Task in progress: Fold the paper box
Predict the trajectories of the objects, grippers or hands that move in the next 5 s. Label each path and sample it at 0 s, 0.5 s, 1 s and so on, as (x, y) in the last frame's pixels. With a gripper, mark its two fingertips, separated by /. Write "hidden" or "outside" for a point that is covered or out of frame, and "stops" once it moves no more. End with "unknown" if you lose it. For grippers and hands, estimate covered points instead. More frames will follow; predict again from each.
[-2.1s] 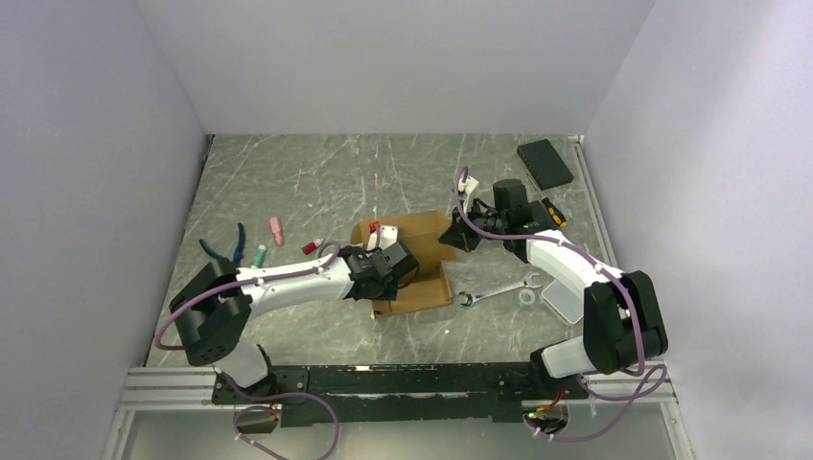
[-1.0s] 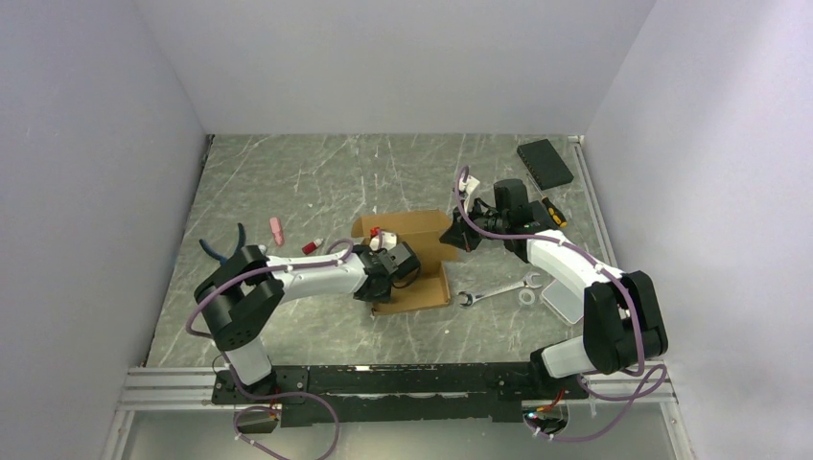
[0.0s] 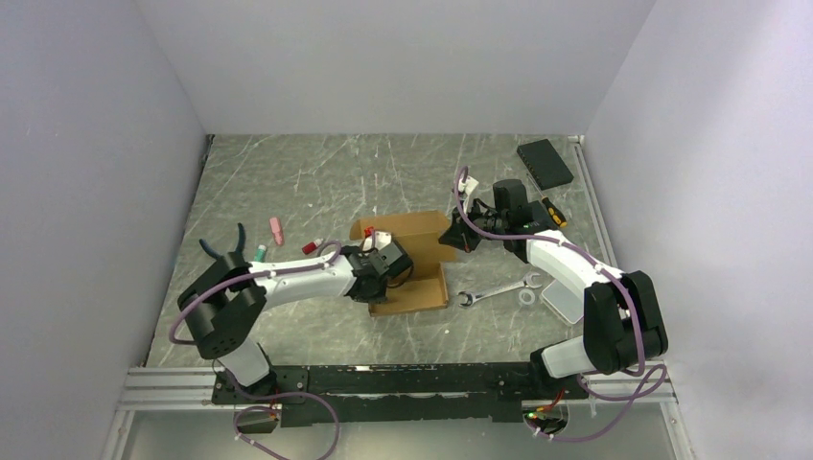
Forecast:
robot's left gripper: (368, 296)/(371, 297) (370, 295)/(371, 295) (363, 288)/(379, 290) (366, 289)/(371, 289) (366, 286)/(366, 286) (359, 286)/(368, 288) (356, 283)/(379, 286) (316, 272)/(344, 268) (299, 251)/(332, 252) (297, 238)/(319, 246) (306, 241)/(321, 247)

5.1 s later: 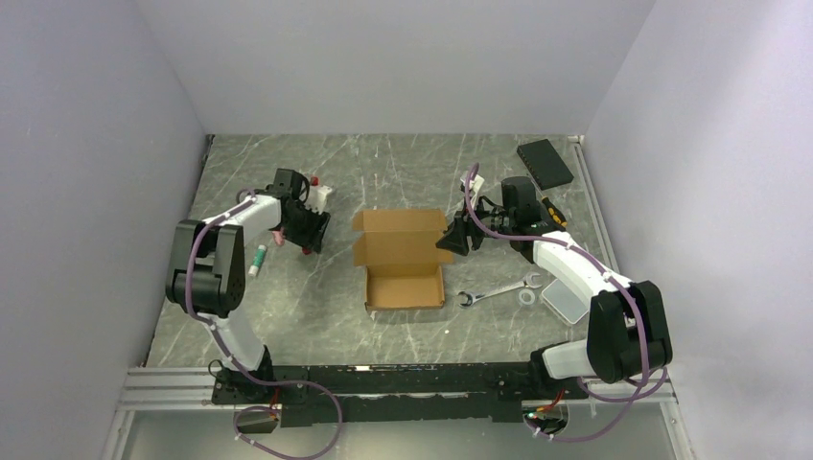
small red bottle: (311, 247) (311, 246) (327, 253) hidden (387, 292) stops
pink tube: (276, 230) (276, 230) hidden (276, 230) (276, 230) hidden hidden (276, 230) (276, 230) (300, 239) (334, 252)
robot's left gripper: (306, 245)/(319, 251) (312, 249)/(312, 249) (328, 256)/(328, 256) (395, 283)/(396, 284) (387, 282)/(394, 284) (359, 276)/(377, 279) (268, 244)/(292, 233) (264, 234)/(282, 228) (274, 231)/(281, 229) (281, 232)/(289, 230) (306, 247)/(314, 246)

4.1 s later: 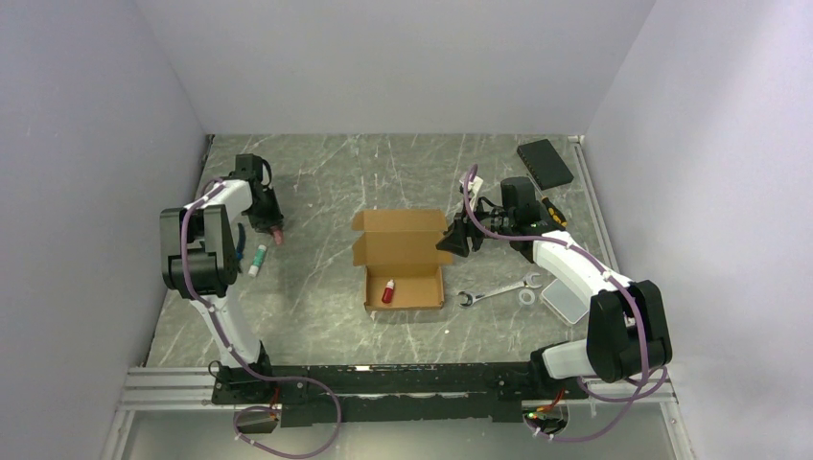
pink tube: (276, 230) (310, 243) (344, 255) (382, 274) (397, 286) (404, 291) stops
green and white glue stick: (258, 260) hidden hidden (258, 260) (258, 260) hidden hidden hidden (260, 261) (265, 262) (314, 269)
robot's left gripper: (274, 231)/(281, 229) (285, 231)/(292, 229) (321, 251)/(327, 250) (398, 270)/(405, 274) (405, 275)/(413, 280) (380, 261)/(400, 270) (248, 248)/(286, 243) (239, 255)/(265, 245) (252, 257)/(268, 251) (262, 257)/(268, 255) (295, 242)/(301, 242)

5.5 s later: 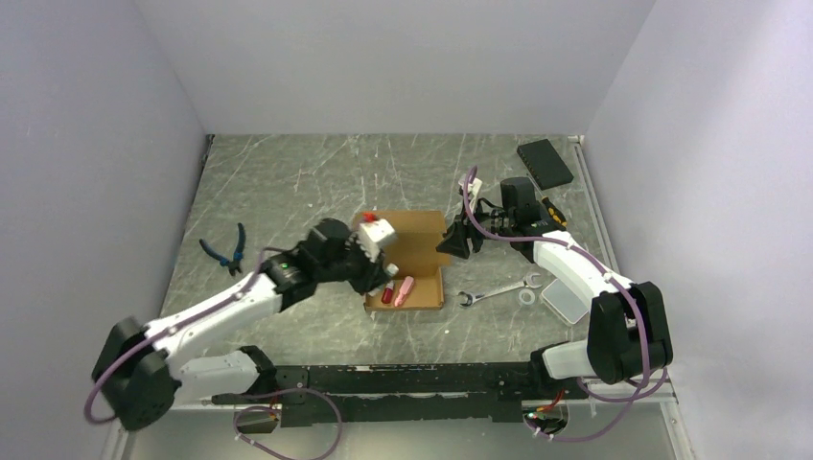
green and white glue stick: (382, 280) (419, 287) stops
robot's left gripper: (386, 273)/(390, 278) (425, 284)/(428, 289) (424, 278)/(433, 289) (370, 236)/(397, 256) (315, 219)/(349, 235) (305, 230)/(339, 246) stops
robot's right gripper: (436, 248)/(443, 236) (436, 248)/(443, 236) (436, 248)/(443, 236) (437, 250)/(445, 234) (471, 250)/(483, 218) (501, 286)/(507, 267) (526, 305)/(536, 295) (533, 295)/(542, 289) (526, 298)/(533, 293) (527, 296)/(531, 293) (519, 293)/(521, 291)

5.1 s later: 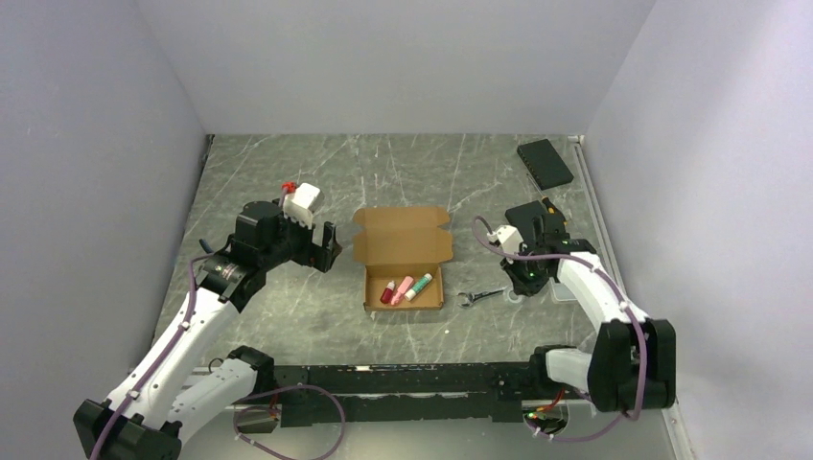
clear tape roll: (514, 295) (476, 275) (424, 284) (401, 286) (395, 283) stops
robot's left gripper: (308, 231)/(340, 247) (305, 231)/(338, 246) (293, 229)/(328, 242) (286, 230)/(322, 241) (296, 243)/(331, 246) (317, 255)/(338, 249) (340, 248)/(355, 244) (350, 250)/(363, 248) (351, 256)/(365, 255) (351, 259)/(364, 259) (351, 263)/(364, 262)
robot's right gripper: (517, 291)/(519, 288) (477, 267)/(477, 264) (421, 277)/(421, 274) (406, 284)/(407, 272) (421, 259)/(423, 245) (464, 231)/(467, 229) (449, 233)/(453, 231) (440, 240)/(445, 238) (441, 246)/(446, 241) (443, 249)/(447, 242) (442, 254)/(447, 246)

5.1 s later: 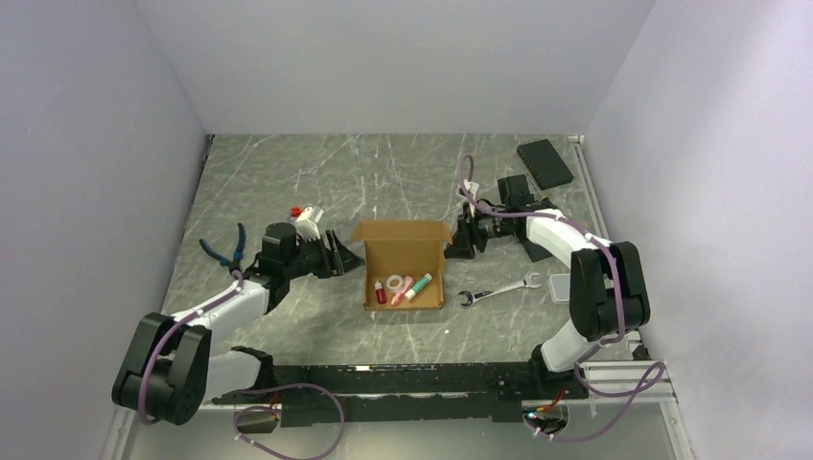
robot's left gripper: (351, 263)/(364, 261) (351, 268)/(364, 266) (351, 266)/(364, 264) (353, 260)/(367, 259) (354, 262)/(368, 261) (356, 265)/(369, 266) (354, 272)/(368, 272) (356, 279)/(369, 279) stops
robot's right gripper: (442, 255)/(447, 247) (442, 256)/(446, 245) (439, 258)/(443, 242) (439, 259)/(439, 240) (435, 260)/(434, 241) (438, 268)/(435, 249) (440, 276)/(436, 259) stops

